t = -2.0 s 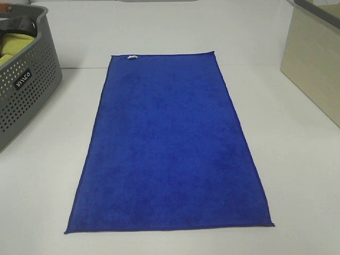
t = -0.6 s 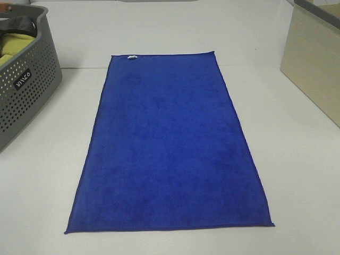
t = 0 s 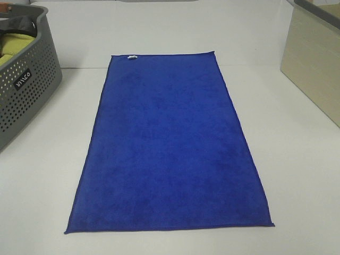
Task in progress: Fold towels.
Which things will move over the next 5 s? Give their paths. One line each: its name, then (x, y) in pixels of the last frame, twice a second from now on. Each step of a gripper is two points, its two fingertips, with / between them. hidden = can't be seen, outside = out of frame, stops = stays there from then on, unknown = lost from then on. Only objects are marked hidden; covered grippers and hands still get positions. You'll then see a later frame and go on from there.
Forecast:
left gripper: outside outside outside outside outside (12, 139)/(6, 159) (58, 167)/(39, 184) (83, 183)/(59, 199) (106, 181)/(85, 195) (111, 181)/(100, 190) (105, 187)/(103, 191)
right gripper: outside outside outside outside outside (318, 182)/(335, 195) (281, 182)/(312, 194) (260, 186)/(292, 197) (248, 185)/(276, 200) (243, 186)/(264, 199) (241, 192)/(252, 200)

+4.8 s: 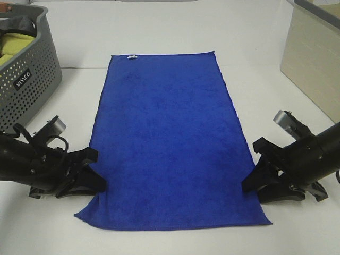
blue towel: (170, 149) (167, 150) (167, 168) (165, 157) (161, 130) (158, 110) (157, 104) (158, 108) stops
left gripper: (106, 184)/(104, 188) (104, 192)/(102, 196) (85, 230)/(83, 235) (83, 199)/(81, 203) (93, 127)/(91, 130) (103, 72)/(101, 75) (109, 64)/(104, 69) (120, 71)/(99, 80) (117, 98)/(96, 107) (105, 116)/(82, 126) (105, 115)/(80, 126)
right gripper: (243, 187)/(258, 198) (239, 198)/(243, 203) (263, 238)/(266, 239) (262, 194)/(265, 197) (241, 118)/(243, 121) (219, 72)/(222, 74) (208, 72)/(215, 75) (200, 74)/(228, 83) (204, 85)/(233, 96) (212, 112)/(243, 123) (212, 114)/(242, 124)

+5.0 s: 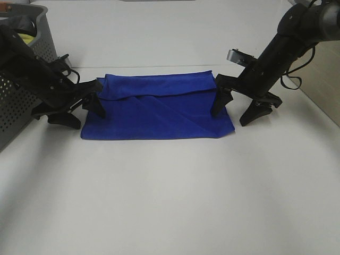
blue towel: (158, 108) (158, 108) (160, 112) (160, 123) (157, 135) (155, 121) (154, 123) (154, 123) (154, 123) (151, 122) (127, 110)
left gripper: (105, 115)/(80, 126) (115, 112)/(95, 119) (105, 121)/(95, 126) (91, 134)/(88, 137) (79, 136)/(76, 140) (78, 107)/(75, 110) (84, 120)/(81, 123) (98, 116)/(65, 129) (105, 118)/(76, 132) (96, 123)/(90, 126) (83, 83)/(78, 87)
right gripper: (212, 114)/(242, 124) (210, 115)/(232, 121) (217, 112)/(227, 116) (227, 121)/(230, 123) (234, 134)/(237, 136) (224, 96)/(226, 97) (218, 108)/(220, 109) (212, 99)/(242, 109) (214, 98)/(248, 108) stops

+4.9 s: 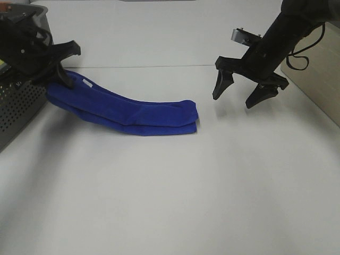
blue towel: (123, 109) (154, 113) (159, 114) (161, 114) (164, 114) (179, 114) (195, 113) (208, 114) (208, 119) stops
left gripper: (72, 83)/(67, 87) (153, 84)/(148, 86) (179, 53)/(161, 63) (178, 29)/(152, 44) (152, 18)/(126, 33) (140, 15)/(112, 27) (128, 13)/(98, 21) (110, 15)/(77, 20) (68, 35)/(28, 40) (7, 84)/(1, 88) outside
right gripper: (215, 98)/(248, 106) (214, 99)/(248, 108) (211, 87)/(245, 99) (186, 77)/(215, 94) (147, 70)/(167, 96) (169, 67)/(194, 89) (191, 64)/(221, 81) (212, 60)/(247, 74) (228, 53)/(267, 66) (261, 69)/(305, 81) outside

